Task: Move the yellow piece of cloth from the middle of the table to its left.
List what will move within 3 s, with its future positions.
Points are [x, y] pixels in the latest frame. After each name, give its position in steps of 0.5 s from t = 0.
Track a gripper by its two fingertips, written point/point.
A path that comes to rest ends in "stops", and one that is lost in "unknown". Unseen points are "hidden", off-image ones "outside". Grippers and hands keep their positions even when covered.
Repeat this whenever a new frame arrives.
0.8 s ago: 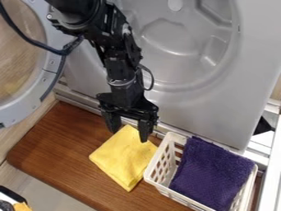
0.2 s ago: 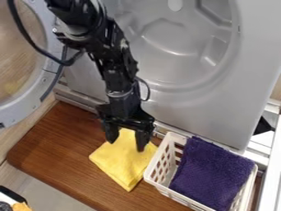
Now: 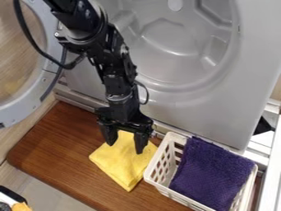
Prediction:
yellow folded cloth: [125, 157] [125, 157] [125, 157] [125, 157] [118, 154] [102, 147] [92, 142]
black robot gripper: [111, 145]/[139, 154] [114, 151]/[140, 158] [117, 157]/[143, 165] [116, 157]/[141, 166] [108, 154]/[133, 162] [90, 146]/[115, 152] [79, 140]/[105, 144]

